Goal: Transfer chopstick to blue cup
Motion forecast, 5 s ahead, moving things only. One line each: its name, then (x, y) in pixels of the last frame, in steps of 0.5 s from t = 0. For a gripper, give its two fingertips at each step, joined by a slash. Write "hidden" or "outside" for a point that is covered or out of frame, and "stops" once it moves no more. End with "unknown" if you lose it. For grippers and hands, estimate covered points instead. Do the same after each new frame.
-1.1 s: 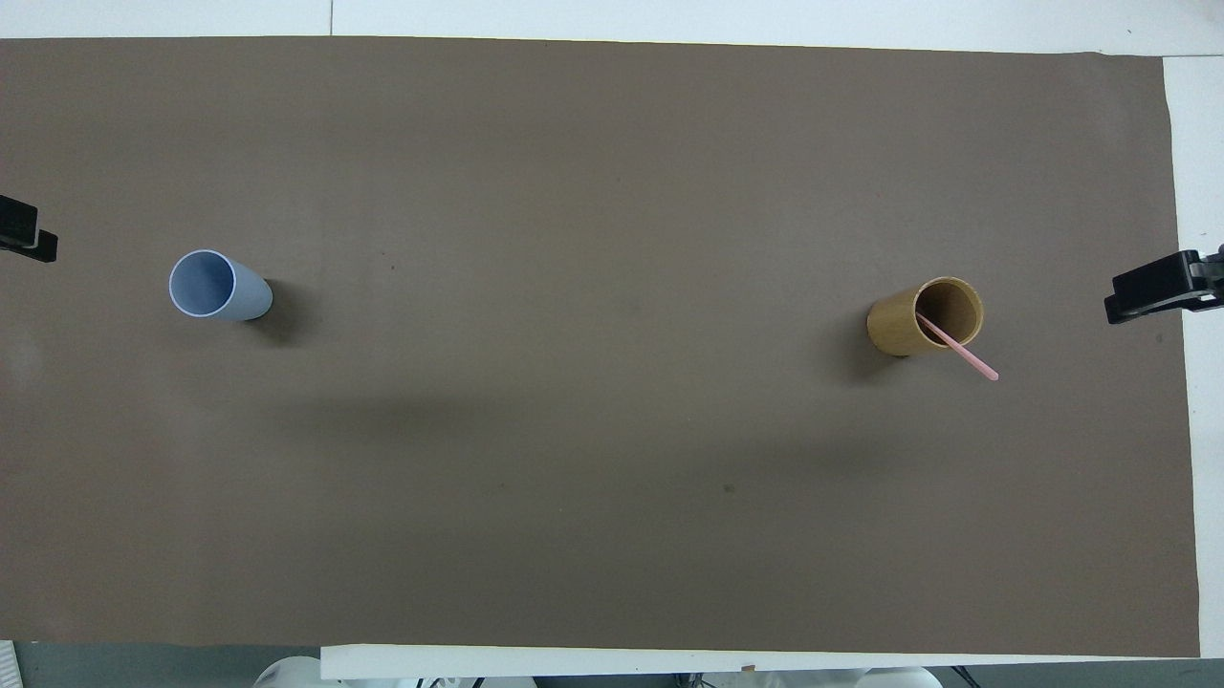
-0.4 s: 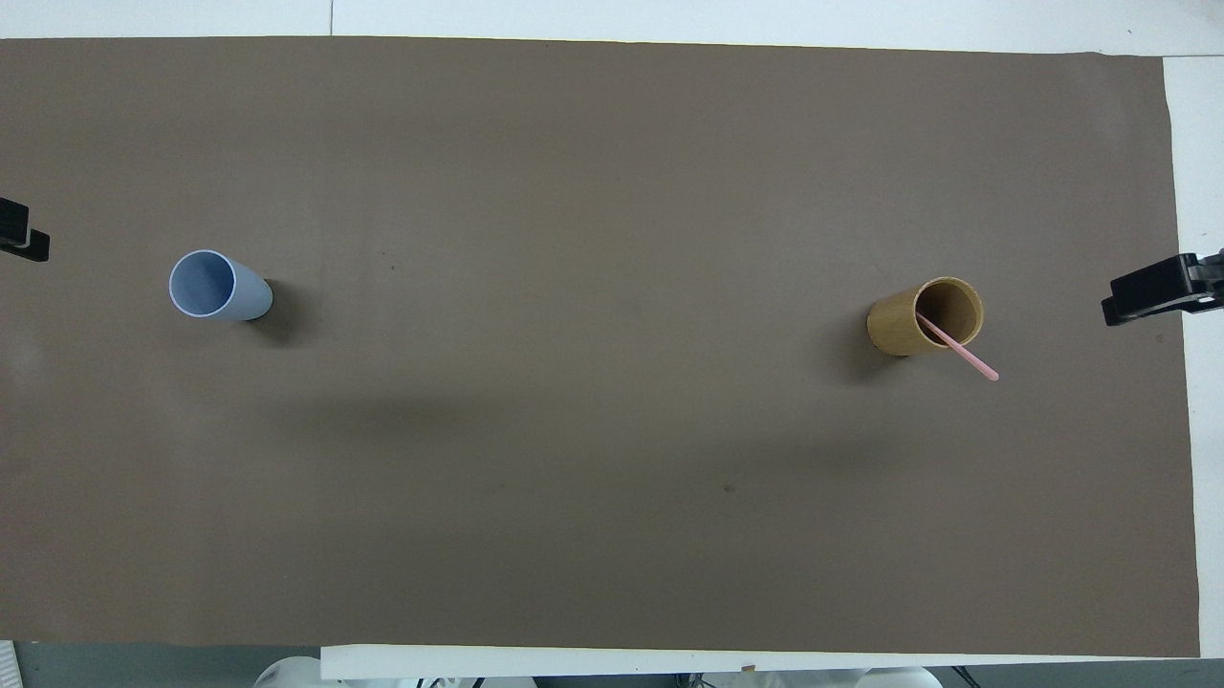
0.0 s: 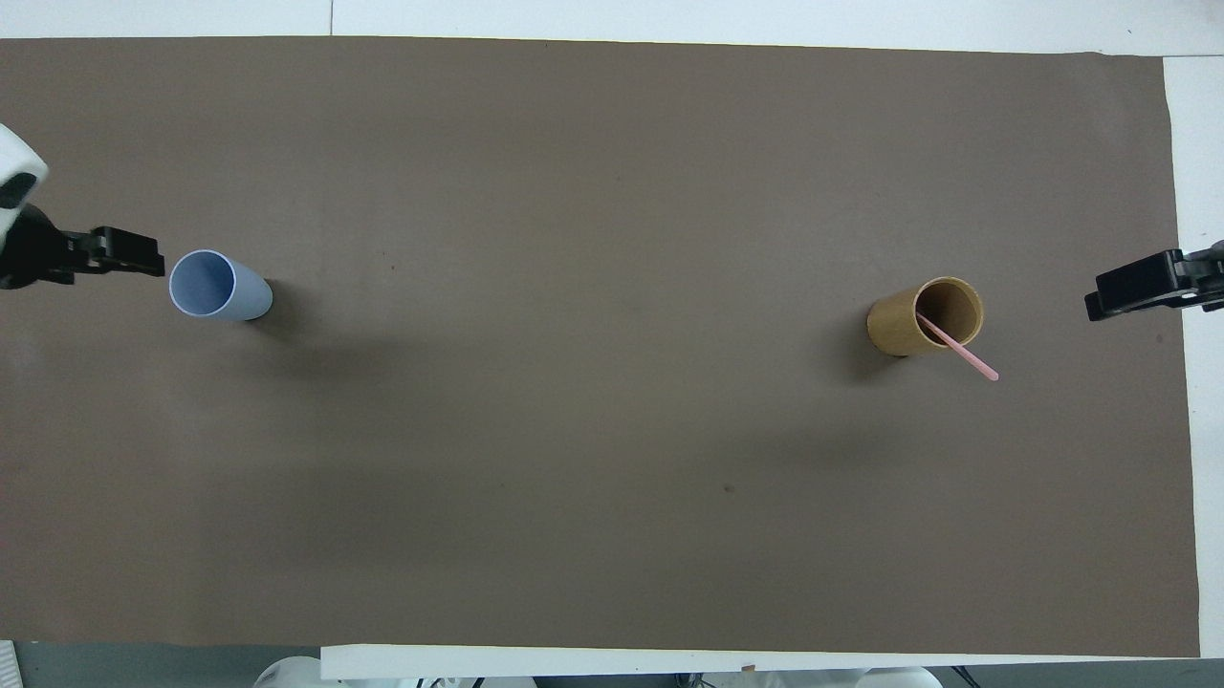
blue cup: (220, 287) (220, 287) (414, 277) (503, 314) (528, 333) stops
pink chopstick: (949, 340) (949, 340) (949, 340) (956, 341) (970, 341) (998, 329) (621, 336) (541, 369) (541, 380) (531, 372) (491, 340)
robot's left gripper: (136, 256)/(46, 264) (202, 307)/(163, 313) (373, 281)/(369, 282) (511, 344)/(500, 348) (494, 310)/(422, 337) (151, 239)/(51, 277) (115, 245)/(12, 275) stops
robot's right gripper: (1206, 301)/(1098, 311) (1037, 308)/(958, 317) (981, 355)/(924, 361) (964, 367)/(949, 369) (992, 370)/(985, 371) (1031, 361)/(1022, 363) (636, 372)/(627, 370) (542, 403)/(534, 401) (548, 418)/(540, 416) (552, 412)/(534, 407) (586, 399)/(510, 377)

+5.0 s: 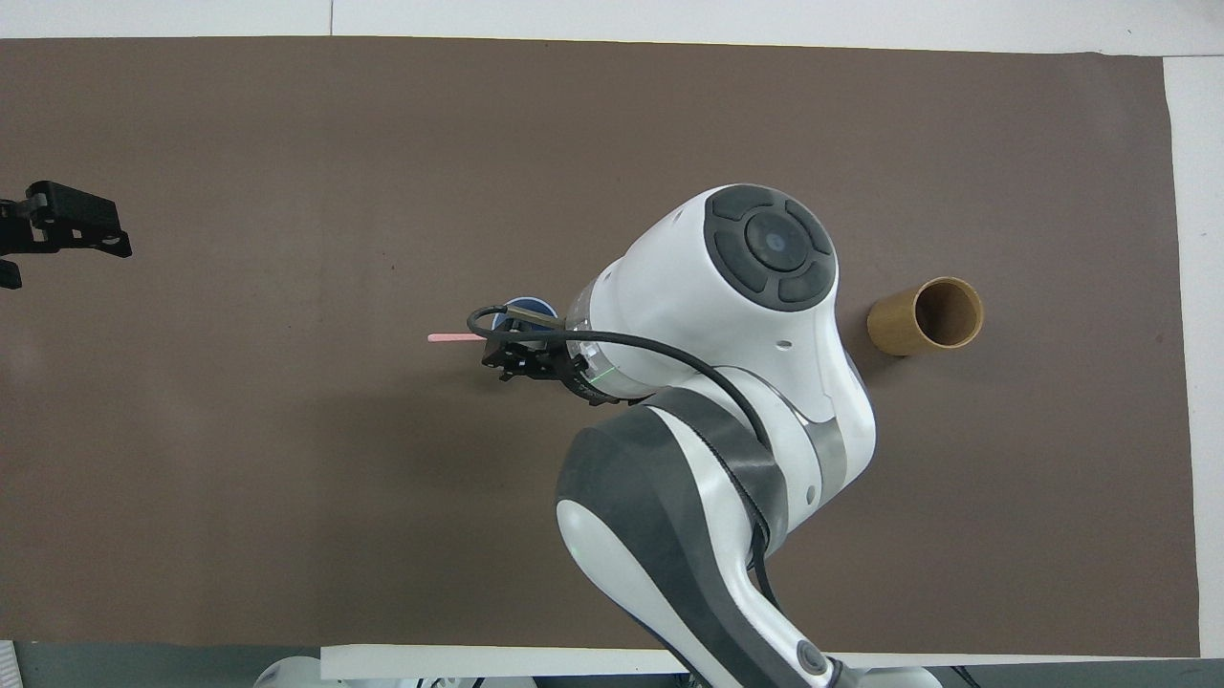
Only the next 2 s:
robot's right gripper: (589, 396)/(511, 375) (854, 261)/(765, 249) (1206, 267)/(1094, 271) outside/(1160, 300) outside/(1162, 309)

